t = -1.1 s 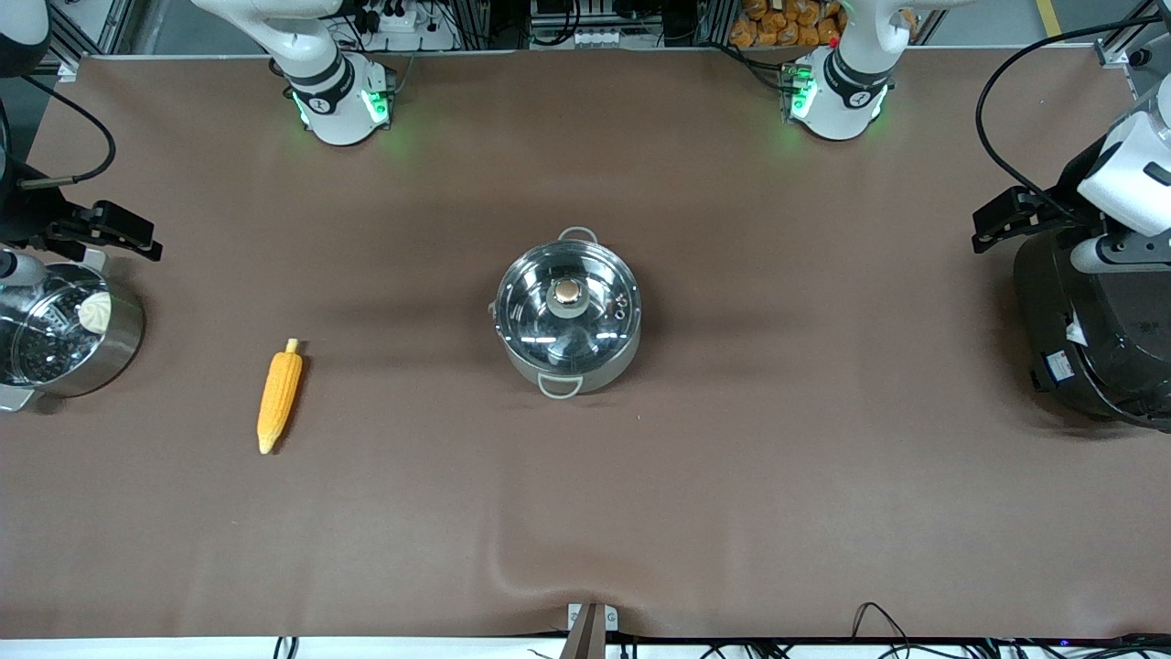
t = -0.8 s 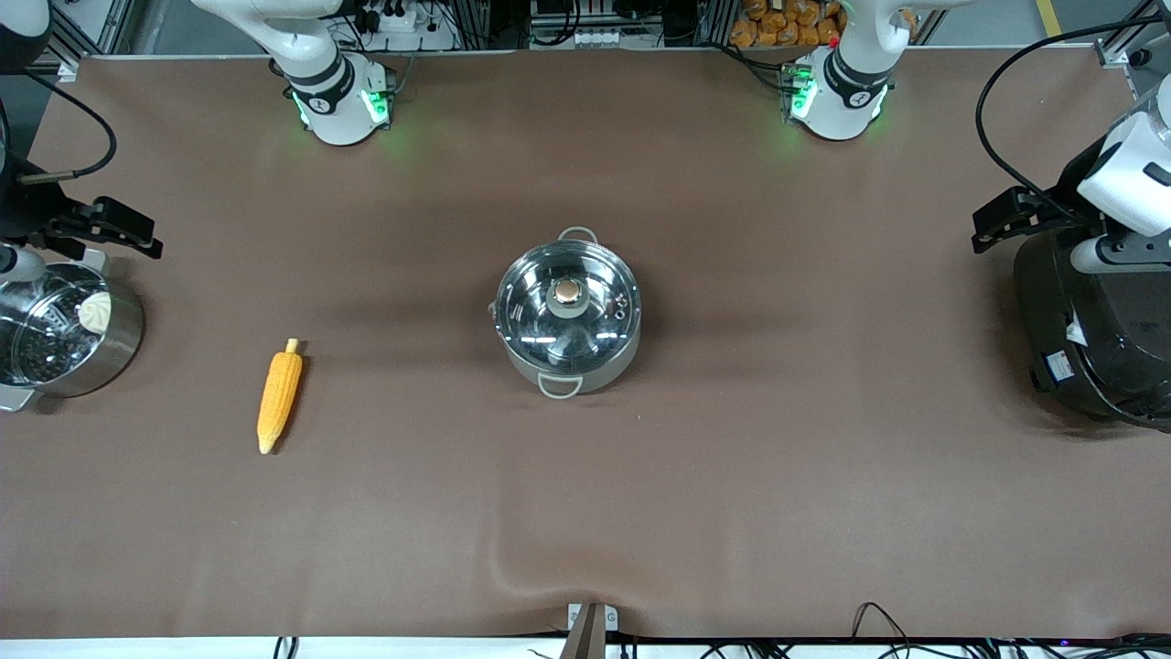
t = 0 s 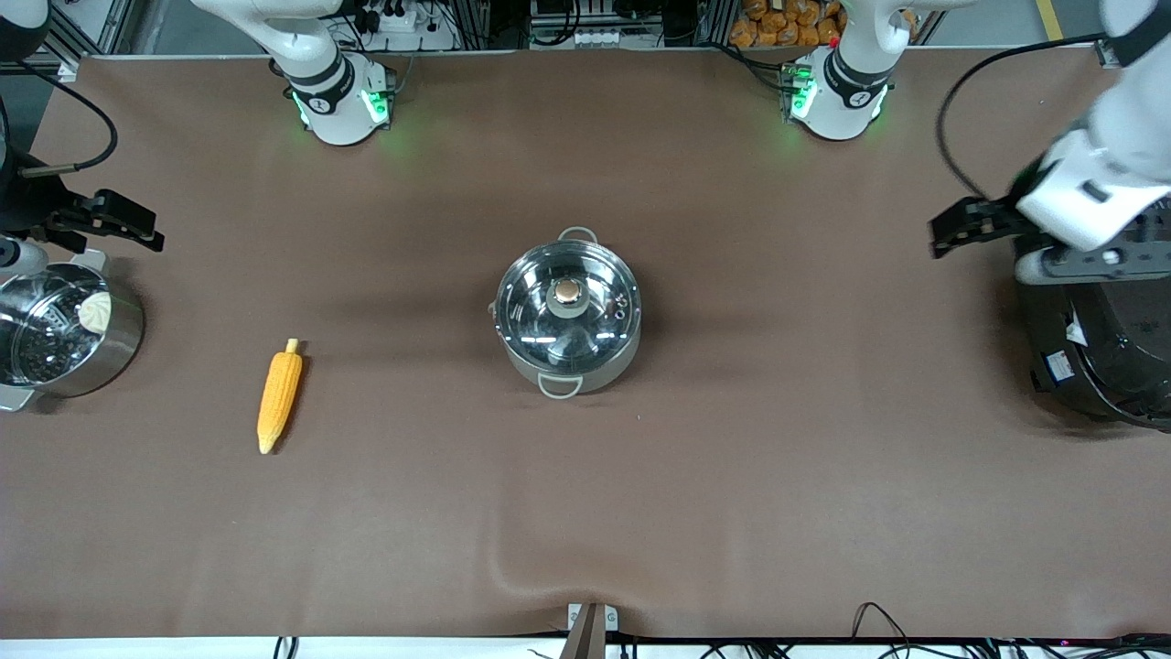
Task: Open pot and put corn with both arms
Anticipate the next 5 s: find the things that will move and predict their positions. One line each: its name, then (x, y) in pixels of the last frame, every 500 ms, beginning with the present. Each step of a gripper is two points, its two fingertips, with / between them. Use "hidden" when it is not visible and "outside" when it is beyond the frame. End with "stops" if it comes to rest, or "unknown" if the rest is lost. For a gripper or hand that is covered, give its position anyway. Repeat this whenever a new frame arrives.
yellow corn cob: (278, 395) (278, 395) (278, 395) (278, 395) (278, 395) (278, 395) (278, 394) (280, 390) (274, 383) (307, 371) (429, 333)
glass pot lid with knob: (567, 304) (567, 304) (567, 304) (567, 304) (567, 304) (567, 304) (570, 304) (579, 304) (711, 296) (851, 299) (845, 315)
robot's left gripper: (937, 253)/(1012, 249) (737, 285)/(797, 257) (588, 312)/(634, 277) (565, 311)/(609, 281) (556, 313)/(596, 287) (554, 307)/(587, 286) (556, 305)/(580, 290) (559, 302)/(583, 287) (686, 286)/(716, 271) (847, 298)/(877, 287) (848, 317)/(874, 309)
robot's right gripper: (88, 247)/(159, 245) (95, 253)/(165, 251) (165, 299)/(228, 294) (204, 370)/(261, 366) (227, 394)/(278, 393) (244, 393)/(292, 393) (259, 387)/(299, 388) (276, 379)/(298, 378) (274, 373)/(292, 371) (315, 358)/(323, 356) (417, 327)/(421, 325)

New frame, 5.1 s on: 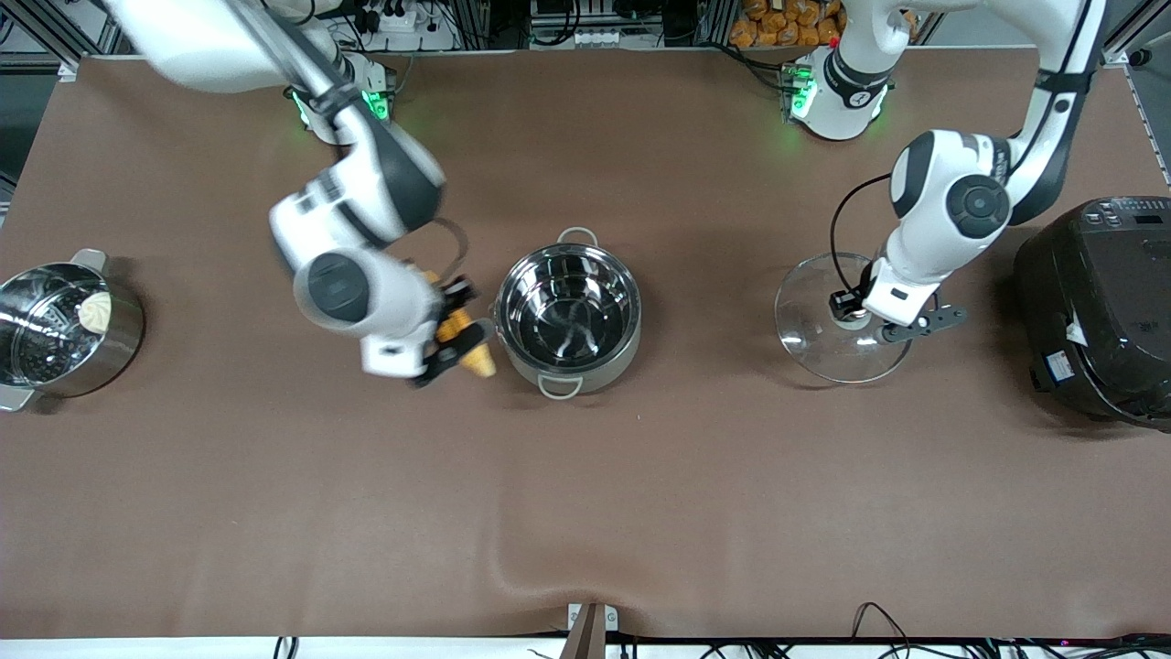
yellow corn cob: (456, 324) (544, 311) (566, 310) stops
robot's left gripper: (841, 316)/(866, 308) (833, 322)/(856, 315) (829, 325)/(852, 318) (824, 335)/(868, 322) (884, 331)/(934, 312) (969, 278)/(1037, 261) (1008, 255)/(1086, 245) (1017, 254)/(1097, 244) stops
robot's right gripper: (445, 318)/(449, 315) (544, 291)/(548, 288) (556, 306)/(559, 303) (548, 317)/(569, 293) (535, 324)/(572, 289) (484, 314)/(532, 281) (312, 338)/(376, 321) (163, 307)/(234, 297) (77, 261)/(148, 254) (72, 244)/(141, 246) (85, 243)/(156, 243)

